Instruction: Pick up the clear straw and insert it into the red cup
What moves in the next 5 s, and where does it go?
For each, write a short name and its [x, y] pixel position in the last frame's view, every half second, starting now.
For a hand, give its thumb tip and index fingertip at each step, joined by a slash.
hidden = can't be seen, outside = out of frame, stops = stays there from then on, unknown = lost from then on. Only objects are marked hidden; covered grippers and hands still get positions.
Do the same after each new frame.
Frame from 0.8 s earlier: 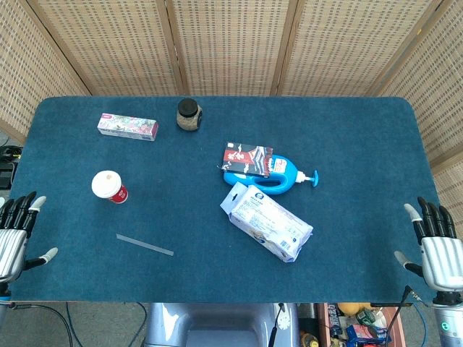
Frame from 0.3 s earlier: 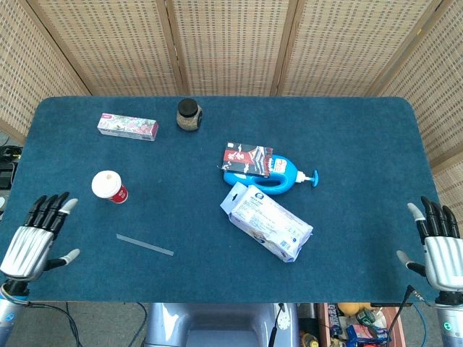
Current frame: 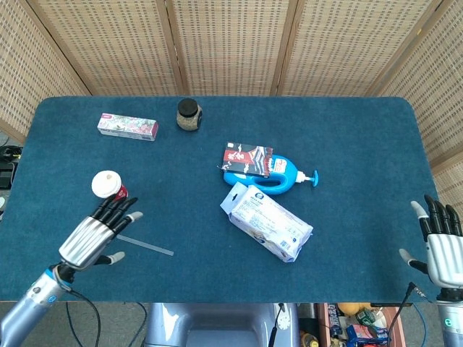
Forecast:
clear straw: [145, 244] [145, 244] [145, 244] [145, 244] [145, 244] [145, 243] [146, 241] [143, 228] [123, 196] [101, 174] [91, 164]
left robot hand: [124, 254]/[142, 214] [156, 252]/[168, 232] [163, 253]/[171, 241] [165, 254]/[172, 245] [167, 256]/[173, 248] [167, 256]/[171, 250] [167, 255]/[170, 250] [165, 241]/[167, 236] [137, 207]/[137, 201] [105, 177]/[104, 171] [90, 159]/[88, 153]
right robot hand: [401, 250]/[412, 202] [401, 250]/[413, 202] [400, 251]/[411, 202] [399, 251]/[410, 203] [399, 252]/[410, 203] [399, 252]/[410, 203] [399, 252]/[409, 203] [398, 252]/[408, 203] [396, 251]/[405, 203] stops

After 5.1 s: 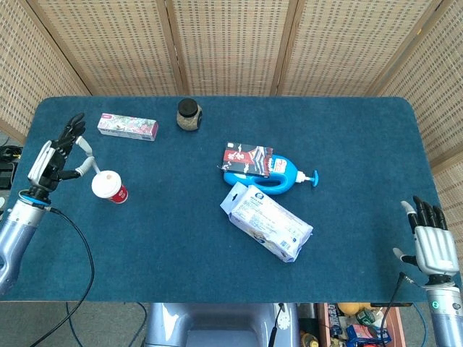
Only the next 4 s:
clear straw: [94, 164] [101, 164] [101, 164] [102, 165] [105, 169] [109, 174] [110, 173] [111, 180] [111, 179]
left robot hand: [93, 158]/[90, 153] [98, 157]/[95, 151] [99, 157]/[97, 151] [100, 158]/[98, 152] [103, 160]/[101, 155] [109, 166]/[108, 160] [112, 173]/[99, 132] [98, 188]/[79, 132] [78, 228]/[67, 173]

